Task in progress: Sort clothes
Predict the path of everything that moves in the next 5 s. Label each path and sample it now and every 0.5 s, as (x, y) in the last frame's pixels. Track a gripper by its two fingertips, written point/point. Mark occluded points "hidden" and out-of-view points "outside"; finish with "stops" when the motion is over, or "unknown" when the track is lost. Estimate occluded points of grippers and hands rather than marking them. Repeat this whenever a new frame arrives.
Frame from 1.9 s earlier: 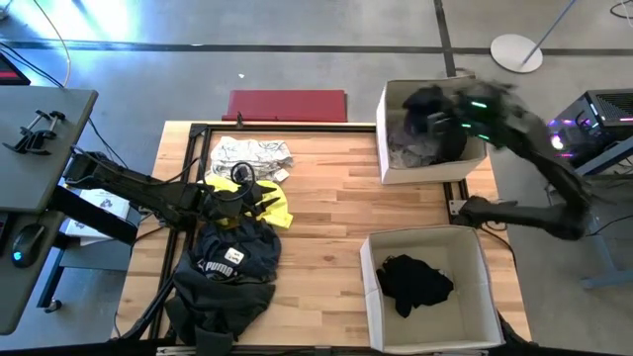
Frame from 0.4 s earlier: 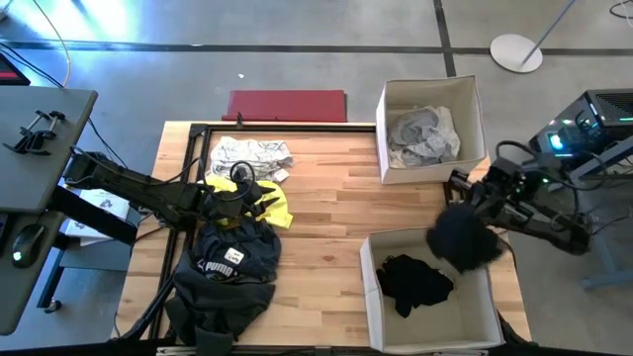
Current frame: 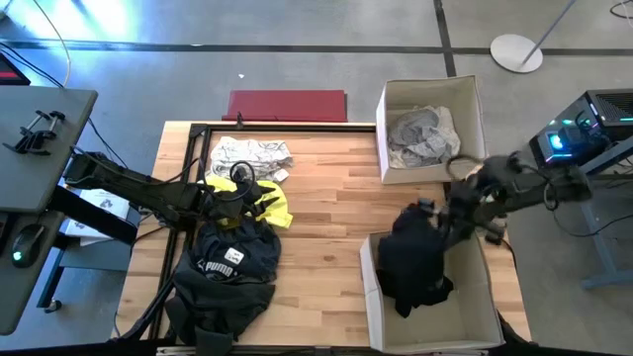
black garment: (411, 251) (405, 265) (405, 279) (411, 282) stops
grey-white patterned garment: (251, 160) (251, 160) (251, 160) (251, 160) (251, 160) (251, 160) (253, 161) (266, 160) (302, 164) (314, 176) (321, 183)
robot's left gripper: (276, 190)/(278, 197) (276, 191)/(279, 198) (276, 191)/(278, 198) (278, 190)/(280, 197) (279, 189)/(282, 196) (267, 153)/(271, 160) (255, 161)/(261, 170) (281, 151)/(282, 151) (304, 148)/(304, 148) (309, 155)/(309, 155) (321, 158)/(321, 159)
robot's right gripper: (441, 252)/(441, 252) (419, 279)/(419, 279) (425, 297)/(425, 296) (427, 307)/(433, 300) (401, 276)/(399, 263) (355, 272)/(355, 255) (359, 279)/(357, 255) (349, 252)/(351, 230) (331, 193)/(338, 173) (332, 178)/(340, 156) (318, 186)/(322, 162)

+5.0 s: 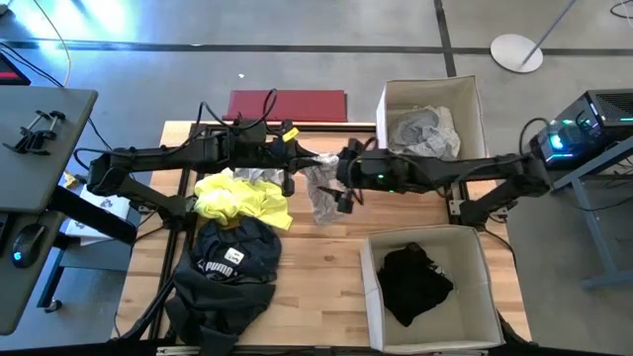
grey-white patterned garment: (321, 183) (318, 168) (381, 133) (415, 128) (425, 141) (424, 139) stops
robot's left gripper: (321, 158)/(321, 159) (318, 155)/(318, 159) (299, 158)/(300, 167) (299, 160)/(301, 169) (297, 162)/(298, 171) (297, 162)/(298, 171) (295, 164)/(296, 173) (294, 165)/(295, 174) (286, 174)/(287, 183) (262, 185)/(266, 193) (231, 198)/(238, 205)
robot's right gripper: (318, 186)/(322, 162) (314, 162)/(315, 159) (413, 99)/(416, 97) (437, 130)/(440, 129) (445, 150)/(457, 140) (442, 122)/(460, 116) (410, 148)/(414, 146) (416, 133)/(422, 130) (409, 148)/(419, 139) (384, 222)/(380, 204) (364, 233)/(363, 217)

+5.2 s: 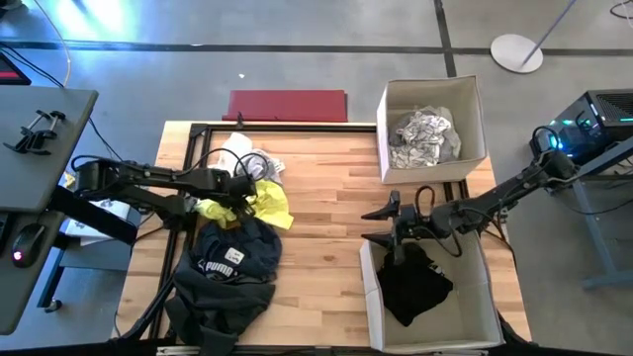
yellow garment: (245, 203) (270, 204) (301, 193) (299, 190) (298, 178) (299, 164) (416, 83) (438, 90) (433, 119) (428, 132) (426, 133)
white cloth: (237, 158) (253, 161) (261, 163) stops
small light grey cloth: (261, 168) (287, 171) hidden hidden hidden hidden (300, 169) stops
robot's left gripper: (237, 204)/(240, 208) (279, 194)/(279, 194) (302, 163)/(302, 163) (304, 162)/(304, 162) (305, 168)/(305, 168) (279, 166)/(280, 172) (276, 165)/(278, 171) (274, 167)/(276, 173) (274, 169)/(276, 175) (273, 171)/(274, 177) (270, 181)/(272, 187)
robot's right gripper: (361, 235)/(361, 219) (365, 238)/(365, 222) (359, 203)/(365, 186) (313, 184)/(319, 160) (278, 191)/(278, 185) (322, 132)/(323, 131) (485, 30)/(486, 30) (522, 6)/(523, 5) (432, 108)/(433, 107) (428, 124)/(429, 124) (423, 129)/(430, 124)

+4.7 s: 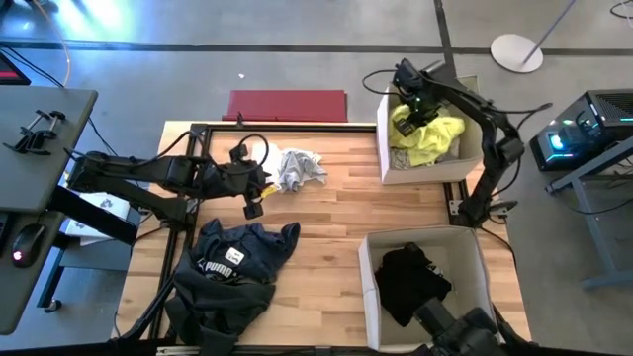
black garment: (410, 284) (410, 284) (410, 284) (410, 284) (410, 284) (410, 284) (410, 284) (403, 287) (396, 291) stops
white cloth: (263, 163) (263, 163) (263, 163) (263, 163) (264, 163) (264, 164) (265, 164) (278, 169) (291, 173) (313, 184) (312, 178)
small light grey cloth: (300, 169) (300, 169) (300, 169) (300, 169) (300, 169) (300, 169) (300, 169) (302, 170) (305, 170) (306, 184) (306, 185)
beige fabric bin: (427, 290) (427, 290) (427, 290) (427, 290) (427, 290) (427, 290) (427, 290) (421, 292) (414, 295) stops
robot's left gripper: (271, 175)/(273, 181) (271, 181)/(272, 187) (273, 178)/(274, 184) (272, 178)/(274, 184) (275, 183)/(277, 189) (272, 178)/(275, 185) (266, 174)/(273, 182) (270, 179)/(271, 180) (280, 163)/(280, 163) (300, 169)/(300, 169) (318, 180)/(318, 181)
robot's right gripper: (421, 127)/(422, 127) (429, 129)/(443, 122) (420, 111)/(430, 107) (420, 132)/(421, 131) (428, 119)/(440, 113) (396, 144)/(404, 132) (387, 191)/(395, 177) (390, 214)/(397, 200) (358, 226)/(362, 211) (338, 192)/(344, 177) (313, 181)/(316, 170)

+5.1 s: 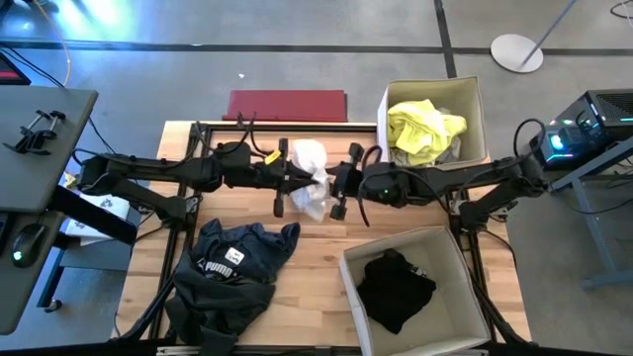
white cloth: (311, 176) (379, 121) (415, 118) (430, 126) stops
robot's left gripper: (318, 180)/(318, 181) (301, 166)/(303, 178) (298, 168)/(300, 180) (296, 170)/(298, 181) (294, 172)/(296, 183) (294, 171)/(296, 183) (296, 174)/(298, 185) (299, 179)/(301, 190) (301, 185)/(303, 195) (300, 175)/(304, 184) (306, 185)/(306, 186)
robot's right gripper: (315, 177)/(316, 171) (369, 128)/(370, 128) (439, 100)/(439, 100) (433, 137)/(433, 137) (434, 146)/(443, 140) (434, 123)/(448, 118) (421, 114)/(435, 108) (422, 134)/(434, 129) (425, 117)/(438, 112) (372, 168)/(378, 158) (349, 196)/(352, 183)

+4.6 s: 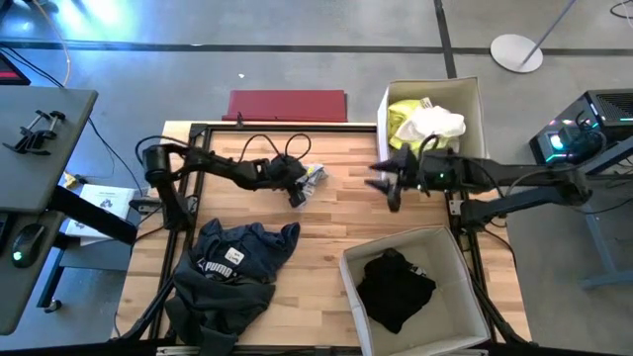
black garment: (396, 291) (396, 291) (396, 291) (396, 291) (396, 291) (396, 291) (396, 291) (396, 291) (396, 291) (395, 291) (401, 273)
small light grey cloth: (307, 184) (309, 192) (312, 200) (336, 177) (393, 113) (423, 115) (433, 133) (433, 130) stops
beige fabric bin: (414, 295) (414, 295) (414, 295) (414, 295) (414, 295) (414, 295) (414, 295) (414, 295) (414, 295) (414, 295) (416, 277)
robot's left gripper: (300, 178)/(303, 186) (310, 184)/(310, 184) (318, 192)/(318, 192) (321, 190)/(321, 192) (305, 182)/(307, 193) (302, 185)/(304, 196) (300, 186)/(302, 197) (300, 187)/(301, 198) (302, 204)/(301, 216) (304, 212)/(303, 224) (304, 212)/(302, 224)
robot's right gripper: (365, 181)/(369, 168) (347, 195)/(350, 181) (324, 199)/(326, 185) (318, 191)/(318, 190) (400, 114)/(400, 114) (444, 111)/(444, 111) (434, 139)/(436, 138) (439, 136)/(449, 131) (416, 176)/(422, 166) (385, 237)/(385, 224) (413, 218)/(413, 216)

